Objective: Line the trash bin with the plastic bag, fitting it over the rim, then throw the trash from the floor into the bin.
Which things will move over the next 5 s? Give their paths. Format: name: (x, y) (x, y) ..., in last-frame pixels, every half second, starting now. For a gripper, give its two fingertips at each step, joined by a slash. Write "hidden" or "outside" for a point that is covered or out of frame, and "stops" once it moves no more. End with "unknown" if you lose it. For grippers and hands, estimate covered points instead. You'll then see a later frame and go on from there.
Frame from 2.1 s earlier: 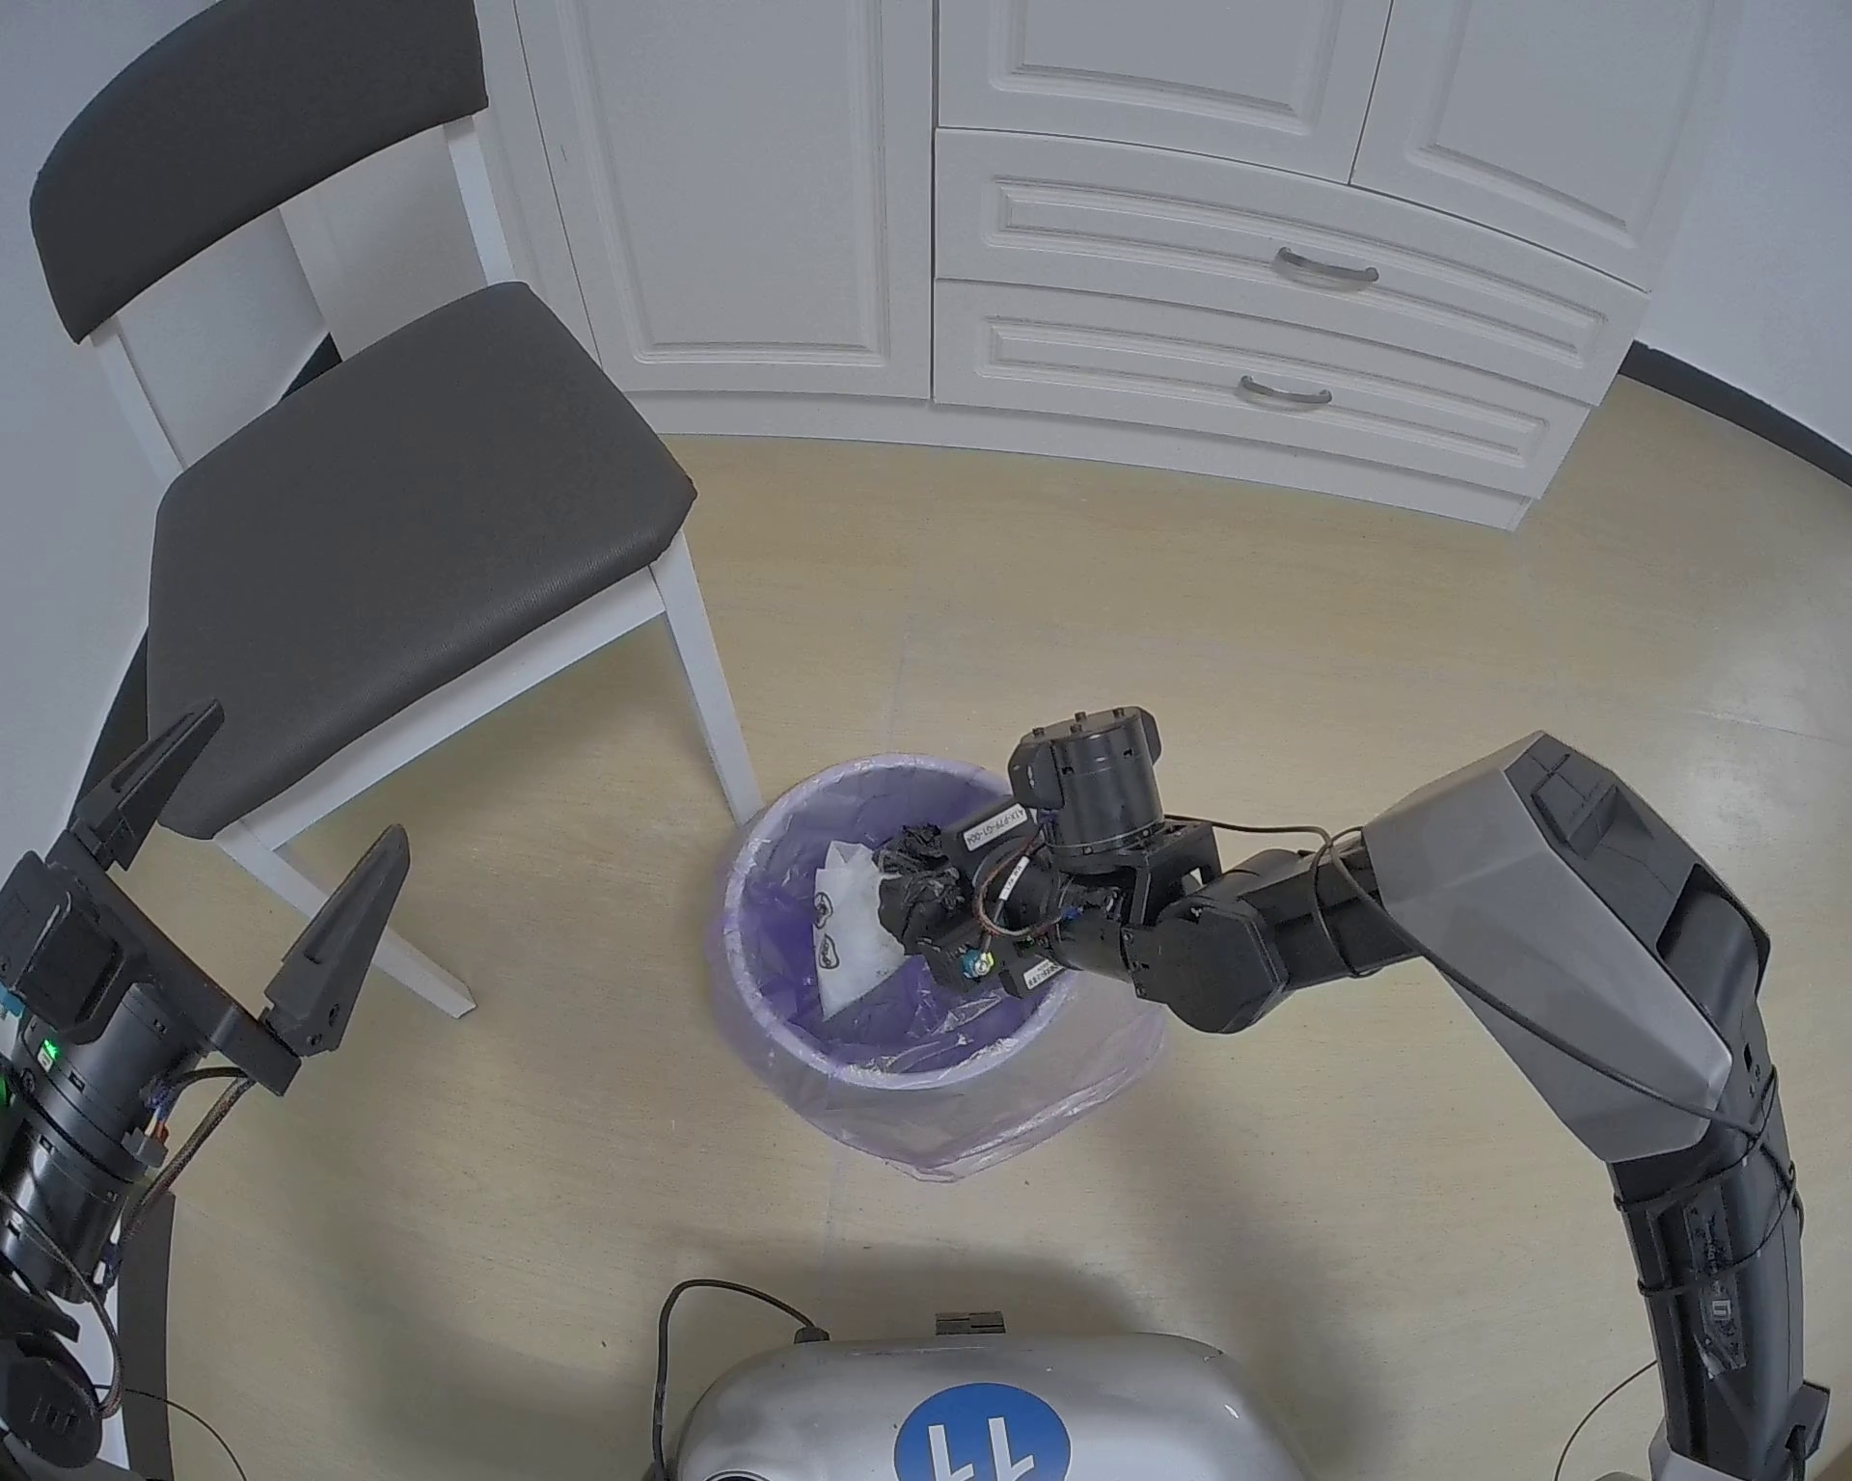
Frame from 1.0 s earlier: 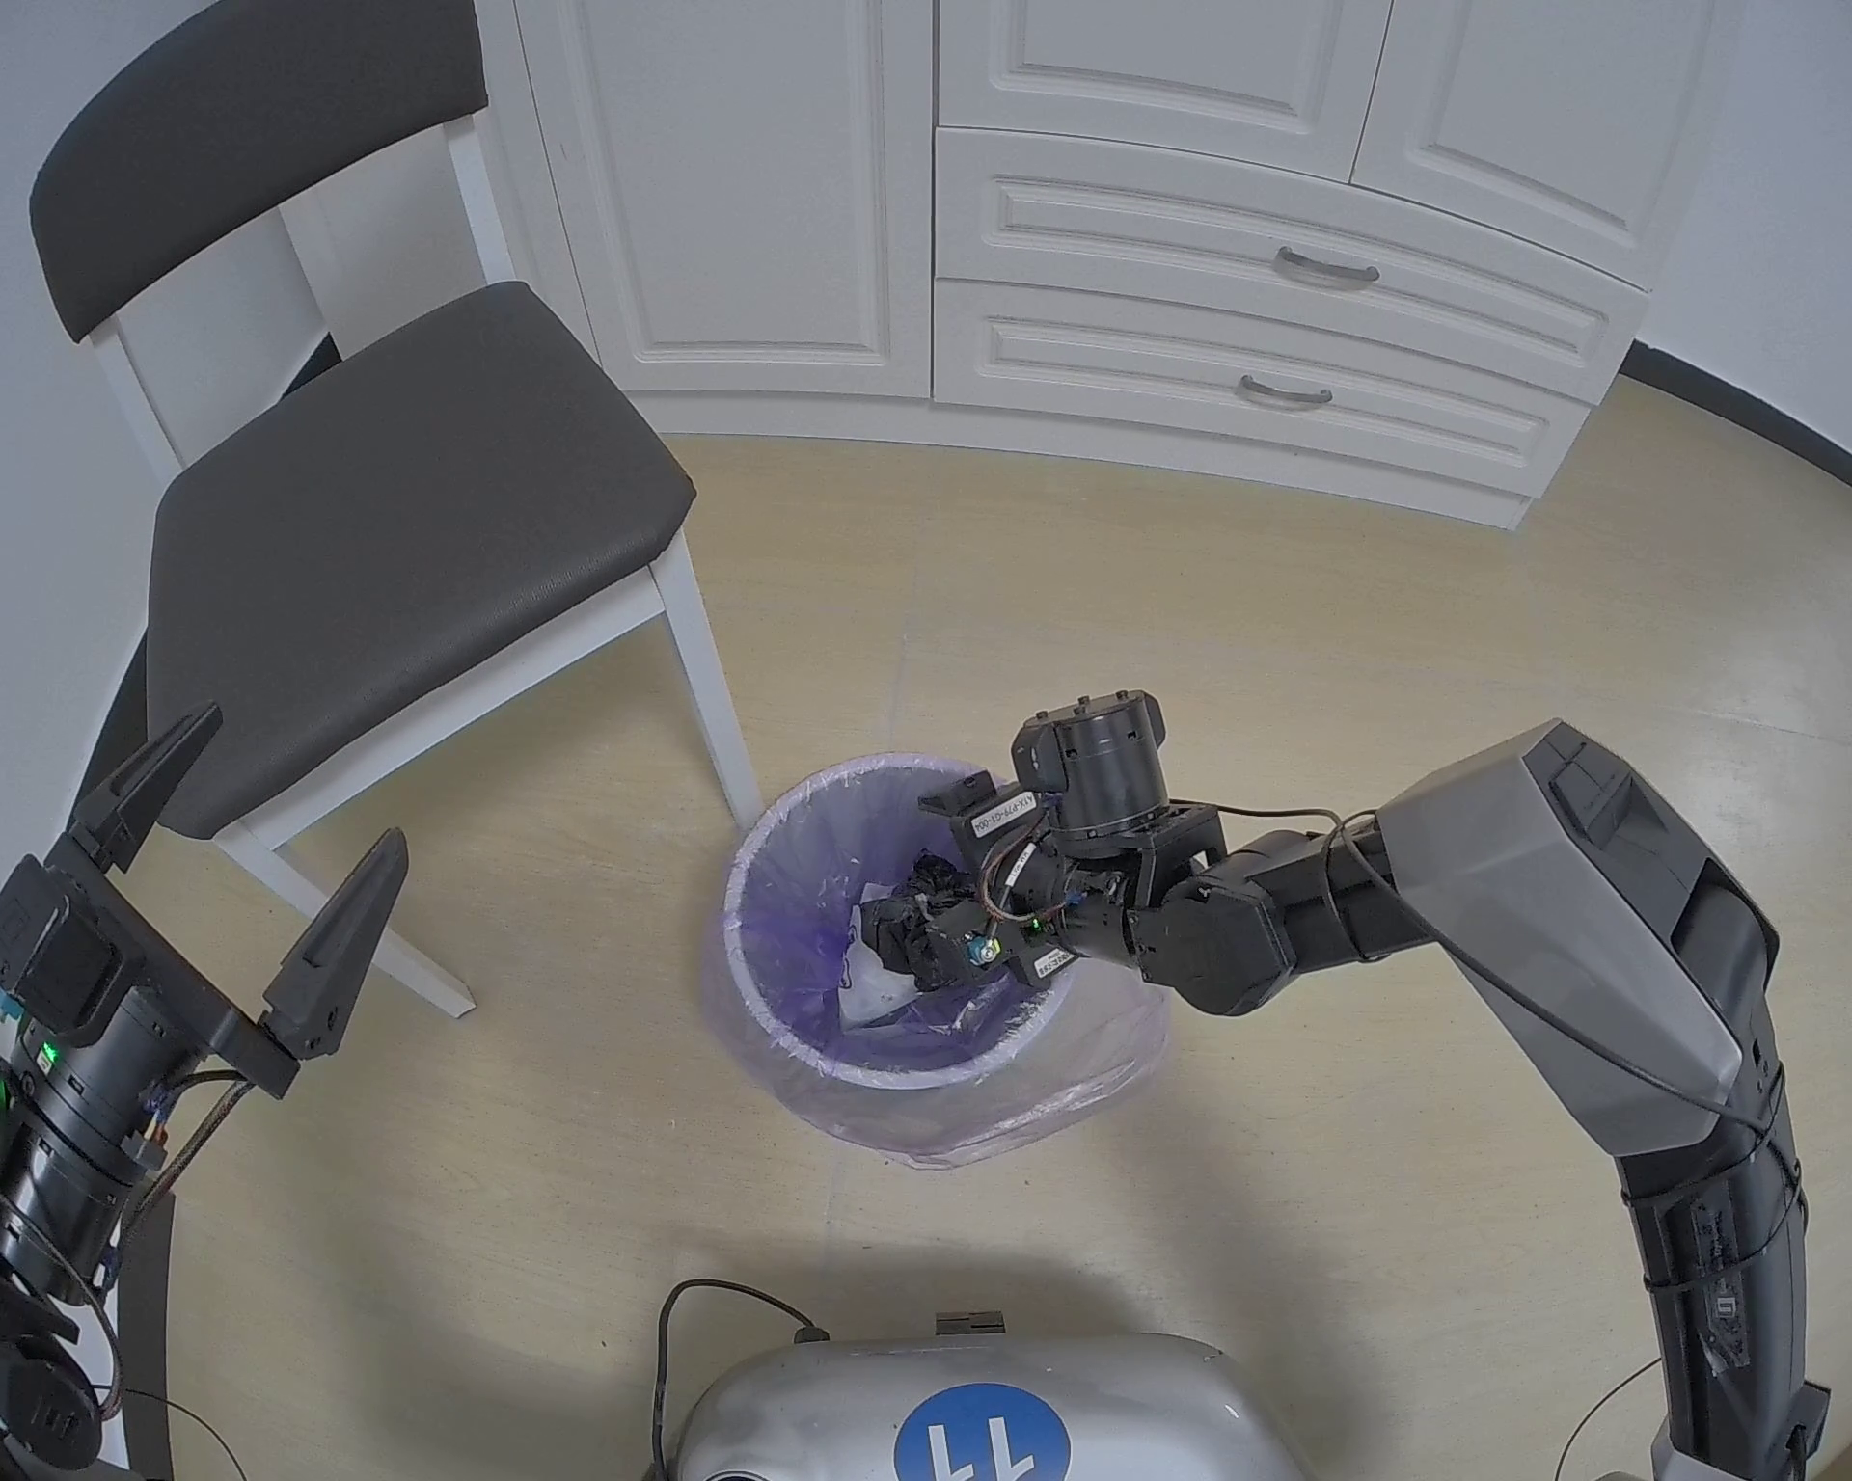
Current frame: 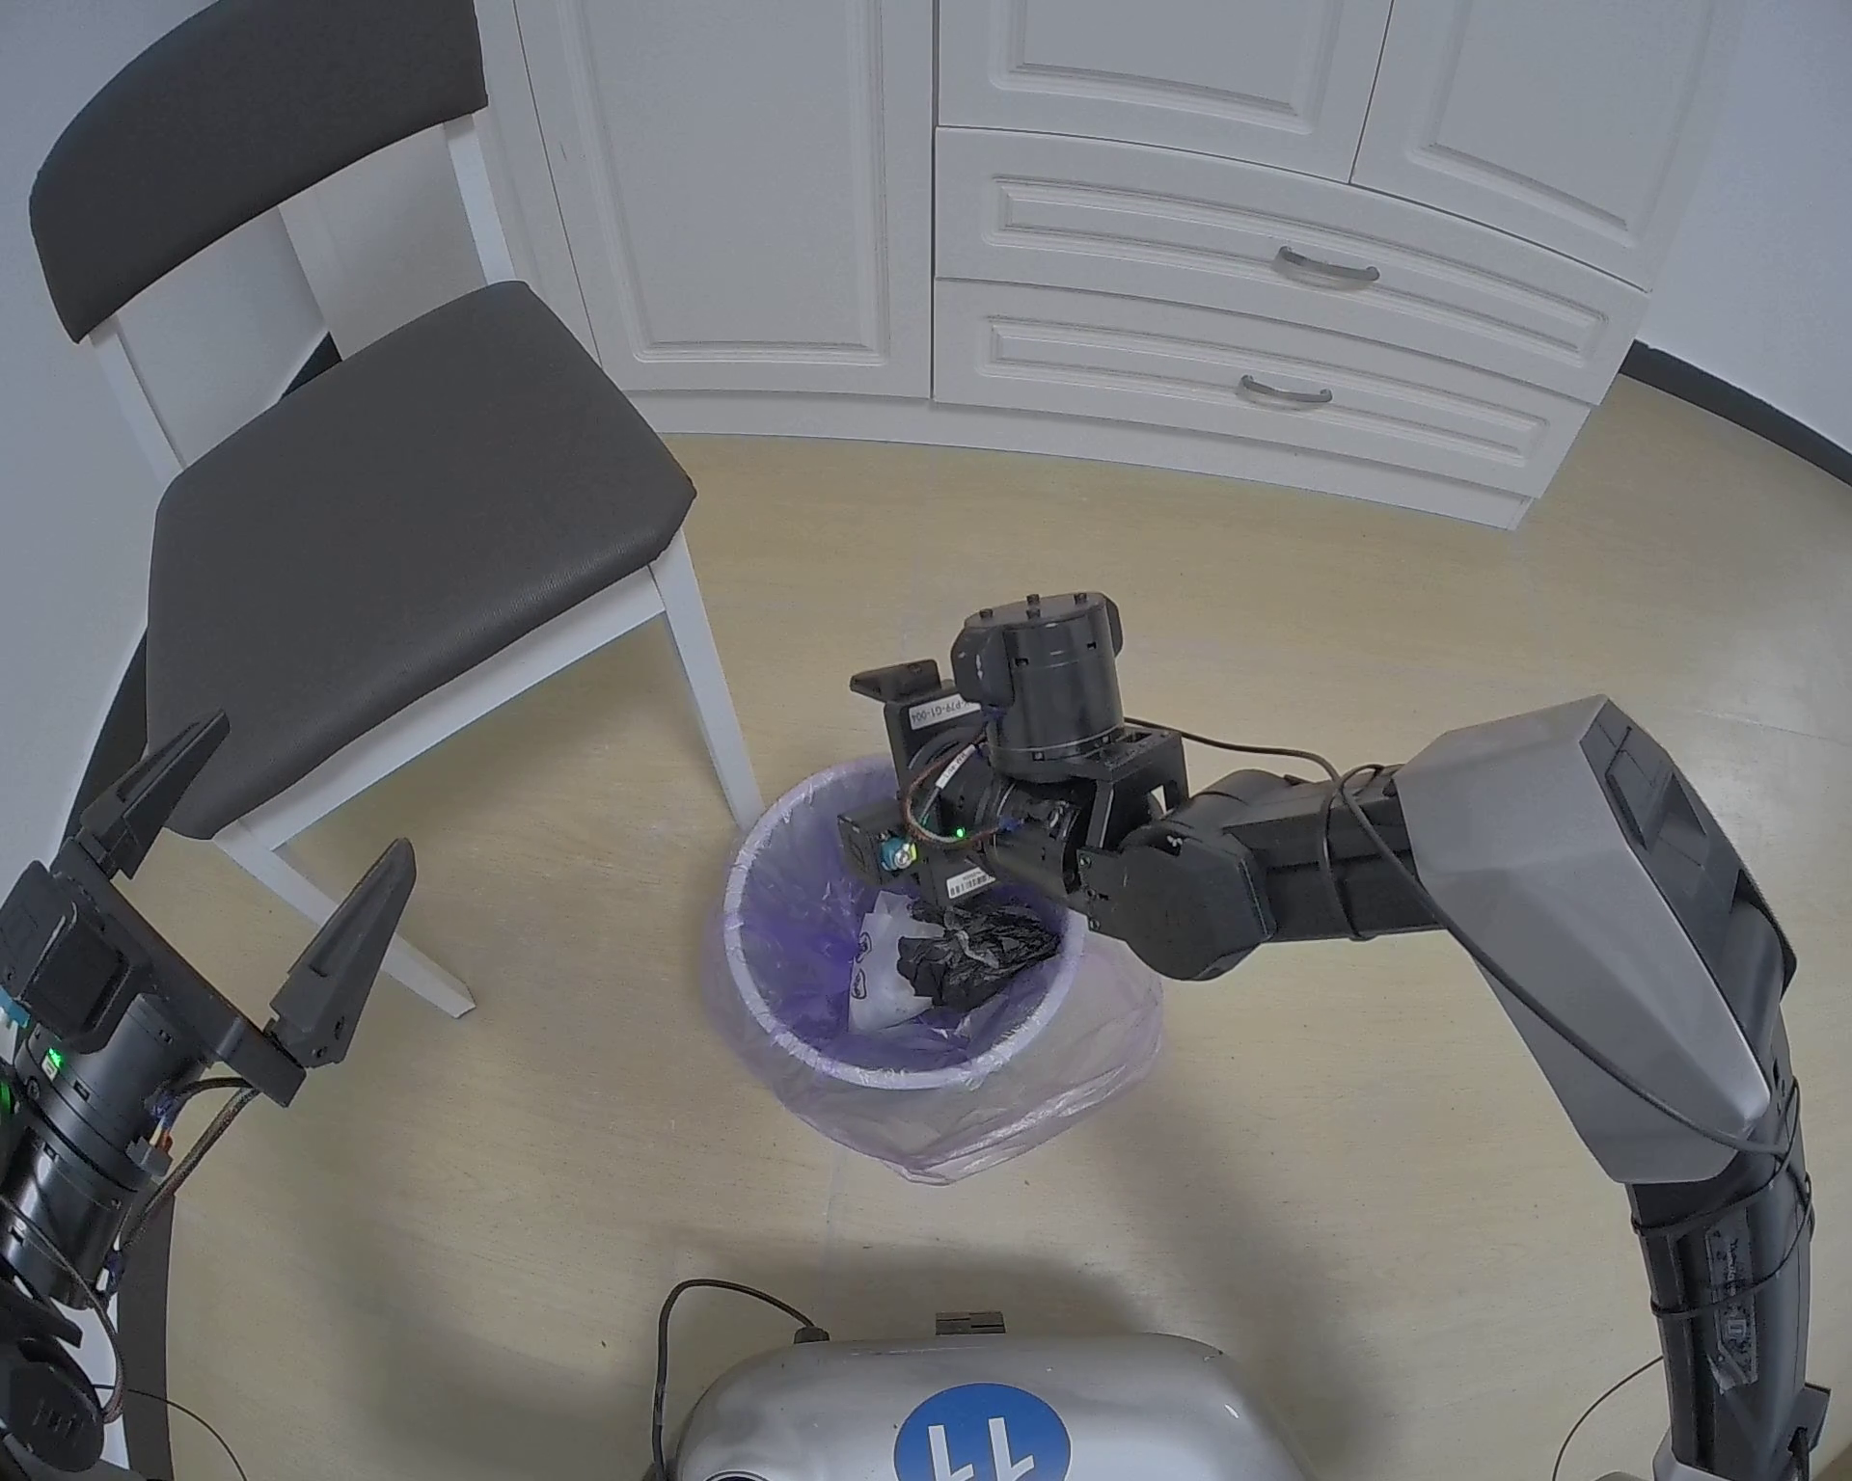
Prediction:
robot's left gripper: (220, 726)/(395, 847) (219, 725)/(394, 845) (220, 725)/(394, 845) (226, 732)/(400, 853) (224, 735)/(399, 859) (224, 733)/(399, 855) (231, 740)/(405, 862) (239, 746)/(414, 868) (238, 761)/(412, 887) (195, 775)/(355, 859) (128, 825)/(267, 863)
robot's right gripper: (894, 843)/(859, 692) (972, 975)/(924, 834) (945, 956)/(900, 820) (927, 924)/(887, 787) (1009, 977)/(959, 833) (996, 973)/(947, 834) (953, 966)/(906, 834) (924, 942)/(881, 810) (1000, 869)/(1002, 691) (1414, 732)/(1549, 597) (1739, 823)/outside

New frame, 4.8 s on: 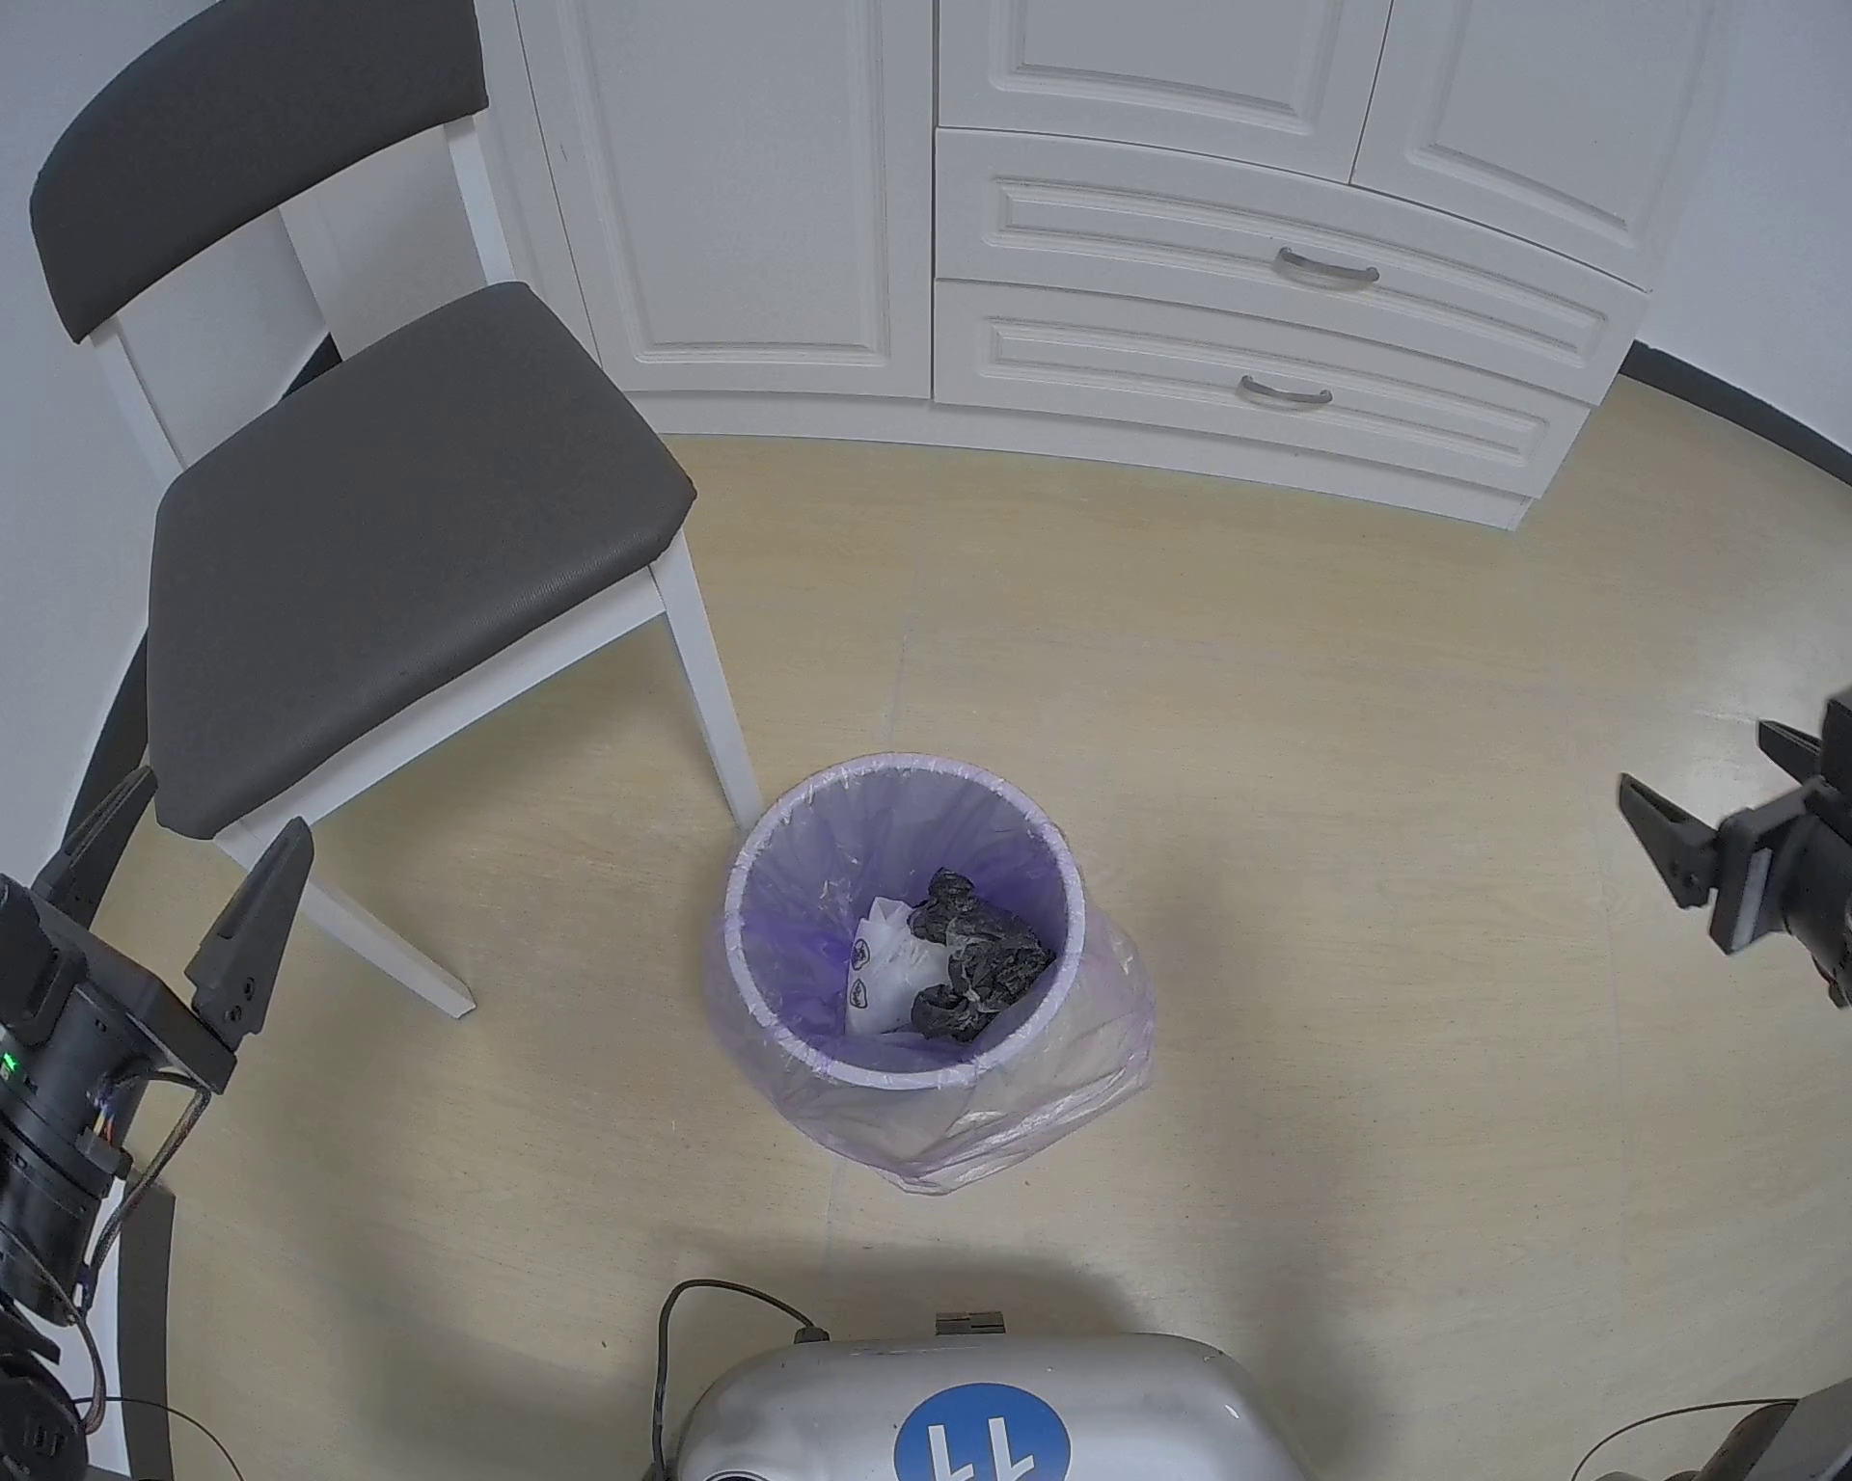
robot's left gripper: (148, 785)/(292, 831) (96, 937)/(229, 991) outside/(61, 1073) outside outside outside (31, 1217)/(144, 1250) (13, 1219)/(123, 1238) outside/(113, 1236) (3, 1212)/(129, 1245) (71, 1235)/(202, 1298)
robot's right gripper: (1632, 785)/(1764, 735) (1849, 881)/outside outside outside outside outside (1799, 1184)/outside (1760, 1223)/outside (1755, 1229)/outside (1812, 1187)/outside (1754, 1229)/outside

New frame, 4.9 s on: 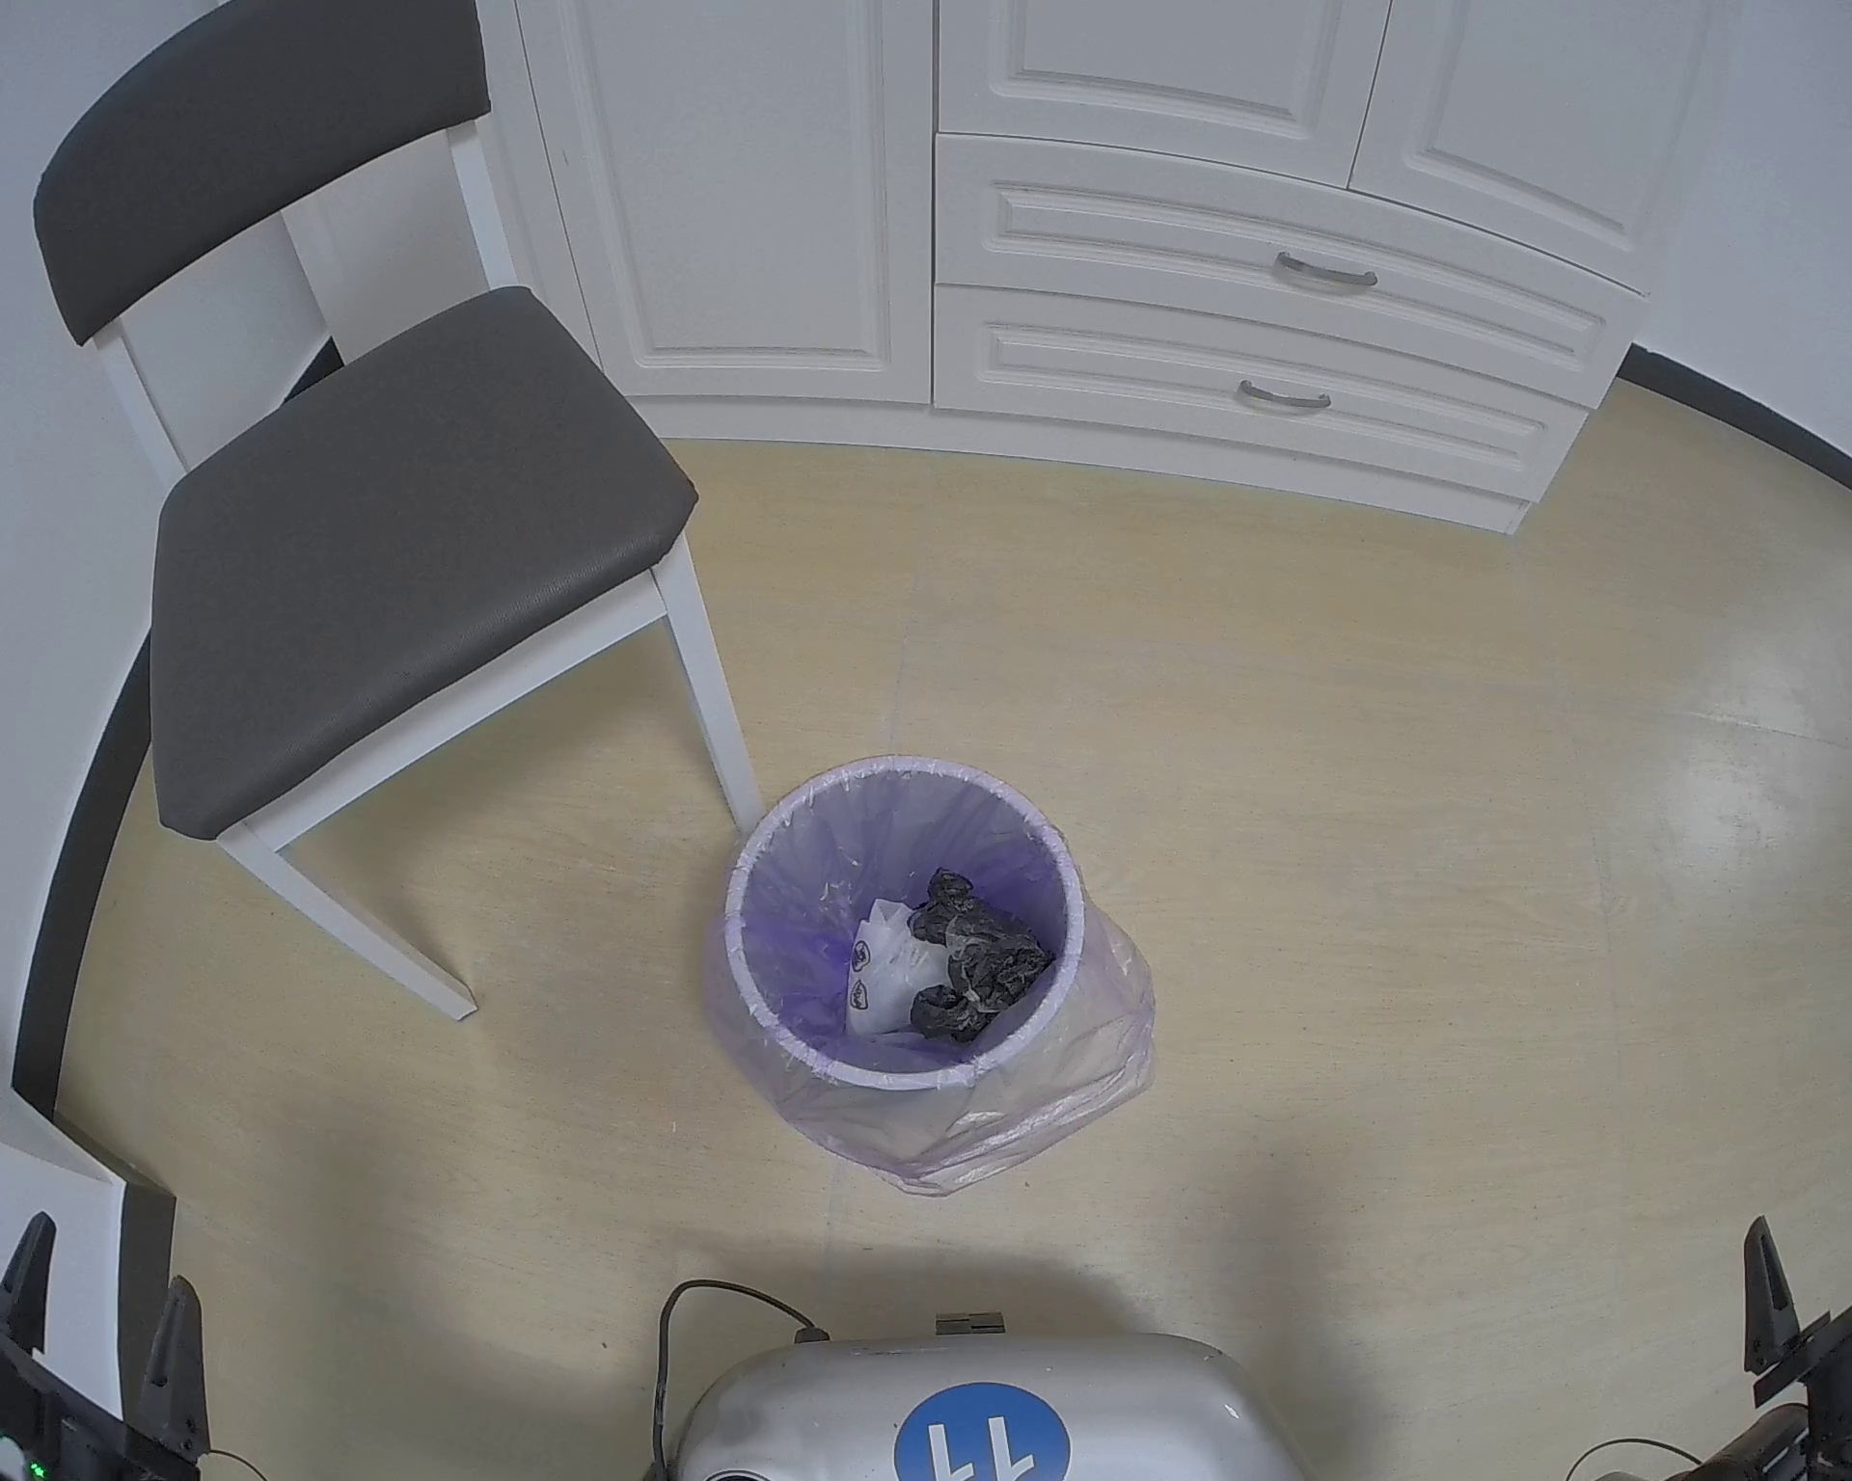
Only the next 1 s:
robot's left gripper: (51, 1223)/(180, 1279) (80, 1239)/(216, 1310) (81, 1240)/(218, 1311)
robot's right gripper: (1761, 1222)/outside (1718, 1268)/(1823, 1186) (1726, 1258)/(1823, 1194)

